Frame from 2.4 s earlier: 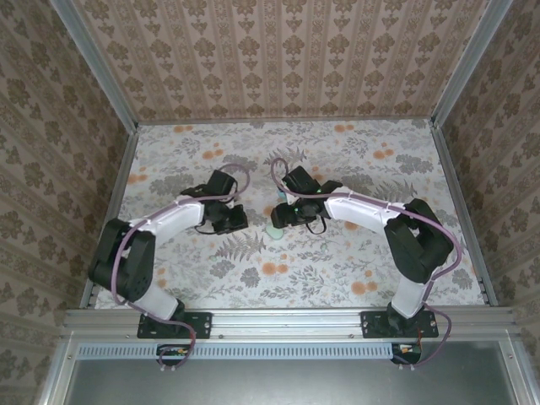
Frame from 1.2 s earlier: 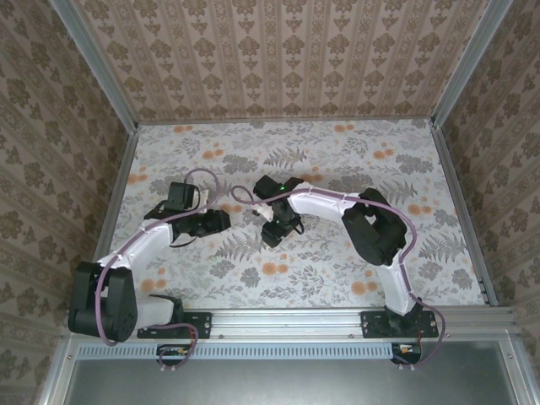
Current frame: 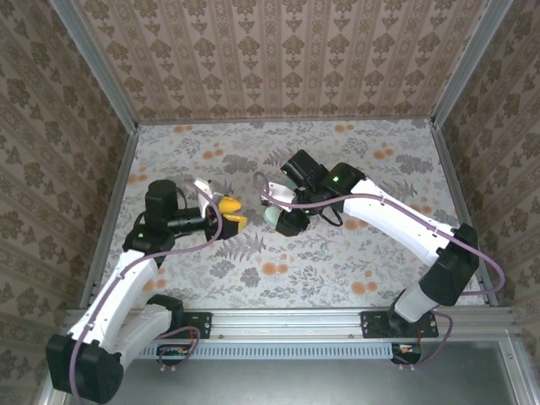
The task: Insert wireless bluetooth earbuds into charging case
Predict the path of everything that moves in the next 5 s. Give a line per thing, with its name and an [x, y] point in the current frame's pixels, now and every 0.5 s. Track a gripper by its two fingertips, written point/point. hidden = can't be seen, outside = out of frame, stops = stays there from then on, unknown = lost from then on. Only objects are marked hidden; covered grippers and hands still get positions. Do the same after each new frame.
mint green charging case: [274, 217] [279, 226] [279, 228] [279, 226] [279, 224] [267, 218] [236, 204] [195, 206] [171, 210] [165, 214] [166, 216]
robot's left gripper: [241, 206]/[246, 218] [274, 218]/[273, 236] [278, 220]/[276, 236] [278, 225]/[277, 232] [275, 222]/[274, 228] [270, 221]/[270, 227] [234, 207]/[238, 212] [189, 214]/[196, 217] [167, 221]/[175, 222] [163, 224]/[171, 225] [163, 228]/[171, 228]
robot's right gripper: [276, 223]/[279, 213] [282, 233]/[284, 223] [282, 235]/[283, 225] [280, 237]/[283, 218] [278, 222]/[282, 209] [280, 203]/[290, 190] [287, 190]/[301, 188] [234, 241]/[246, 237] [209, 249]/[217, 241] [205, 256]/[212, 247] [207, 260]/[213, 251]

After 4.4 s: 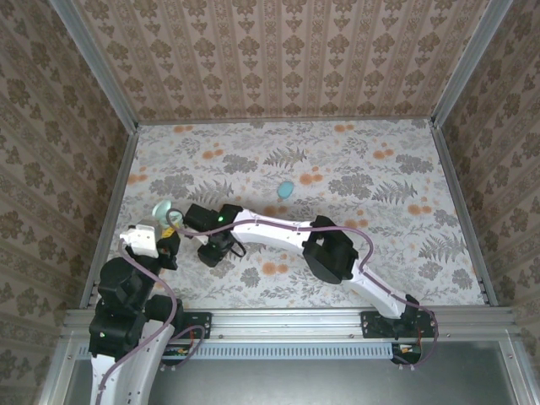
mint green charging case: [165, 213] [165, 216] [168, 216] [207, 206] [240, 198] [251, 196] [261, 194] stops
robot's left gripper: [164, 224]/[172, 225] [163, 227]/[171, 228] [165, 227]/[173, 228] [195, 212]/[202, 214] [239, 202]/[244, 207] [259, 198]/[264, 203] [258, 198]/[262, 204] [257, 199]/[262, 205] stops
robot's right gripper: [206, 257]/[213, 248] [206, 259]/[213, 250] [210, 257]/[213, 253] [252, 213]/[256, 212] [270, 189]/[274, 188] [258, 187]/[262, 187] [253, 194]/[257, 193] [256, 194]/[260, 193] [255, 194]/[259, 194] [253, 195]/[260, 194] [255, 195]/[266, 193]

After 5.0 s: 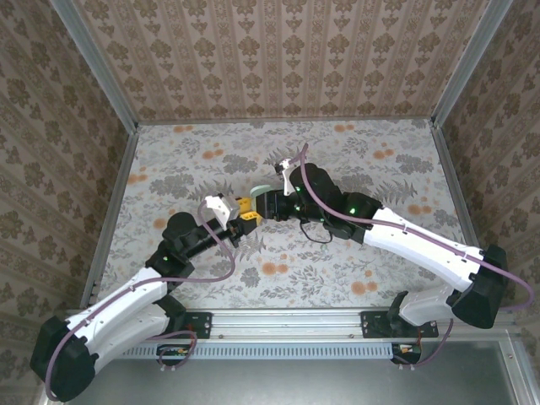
mint green charging case: [262, 197] [257, 197] [251, 200] [254, 204] [255, 204] [255, 204] [256, 204] [258, 207] [265, 211] [275, 215] [276, 216]
mint green earbud: hidden [253, 203] [248, 206] [250, 209] [251, 209] [251, 209] [251, 209] [254, 212] [260, 216] [269, 219] [270, 220]
mint green earbud: [324, 247] [324, 247] [324, 247] [324, 247] hidden hidden hidden hidden hidden [285, 222] [279, 224]
robot's left gripper: [256, 202]/[261, 208] [252, 202]/[257, 207] [244, 206]/[249, 211] [248, 209]/[253, 214] [250, 209]/[255, 214] [250, 210]/[255, 214] [250, 210]/[255, 214] [248, 209]/[253, 214] [258, 214]/[262, 220] [270, 218]/[272, 225] [271, 218]/[273, 225]
robot's right gripper: [255, 195]/[266, 194] [282, 188]/[294, 186] [314, 223]/[325, 225] [316, 234]/[325, 235] [317, 240]/[326, 240] [318, 243]/[325, 242] [316, 244]/[324, 243] [320, 245]/[323, 244] [308, 214]/[310, 214] [284, 219]/[285, 218] [280, 219]/[281, 218]

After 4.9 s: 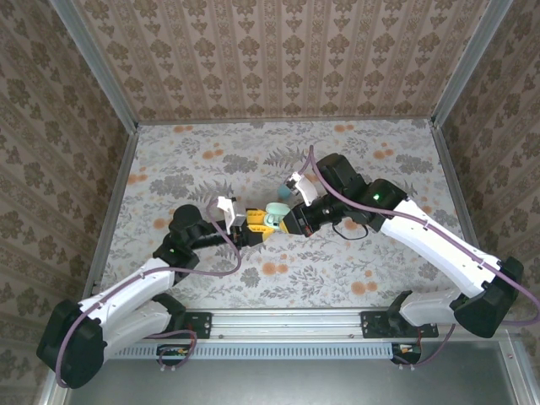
robot's left gripper: [271, 219]/[273, 225] [271, 219]/[273, 226] [271, 220]/[273, 227] [271, 220]/[273, 227] [272, 214]/[274, 221] [272, 215]/[274, 221] [271, 215]/[273, 221] [270, 213]/[273, 220] [270, 214]/[272, 221] [271, 214]/[273, 221] [267, 206]/[270, 212]
robot's right gripper: [280, 220]/[281, 219] [280, 216]/[281, 215] [277, 215]/[279, 214] [277, 215]/[279, 213] [278, 208]/[280, 207] [277, 208]/[281, 207] [276, 210]/[282, 208] [278, 207]/[286, 204] [287, 190]/[295, 188] [277, 192]/[284, 191] [283, 204]/[297, 203]

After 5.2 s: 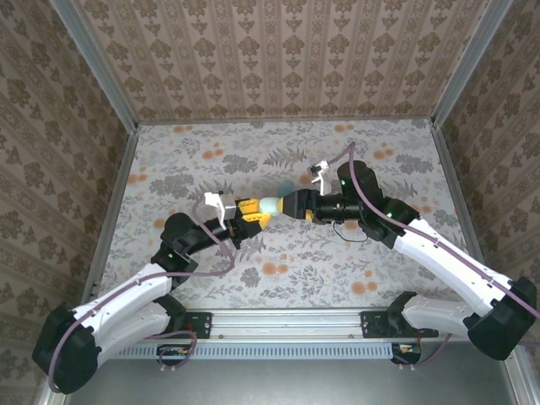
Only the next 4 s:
mint green charging case: [271, 206] [269, 204] [271, 210] [273, 217] [274, 229] stops
robot's left gripper: [265, 205]/[268, 211] [263, 202]/[266, 208] [253, 197]/[269, 217] [224, 203]/[249, 216] [205, 204]/[232, 210] [153, 207]/[185, 202] [155, 220]/[185, 215] [163, 197]/[193, 196] [165, 188]/[194, 187]
robot's right gripper: [277, 201]/[289, 204] [264, 195]/[270, 200] [264, 197]/[268, 200] [265, 214]/[270, 216] [268, 222]/[279, 223] [296, 184]/[324, 180] [358, 195]/[390, 193] [365, 188]/[395, 189] [369, 181]/[399, 183]

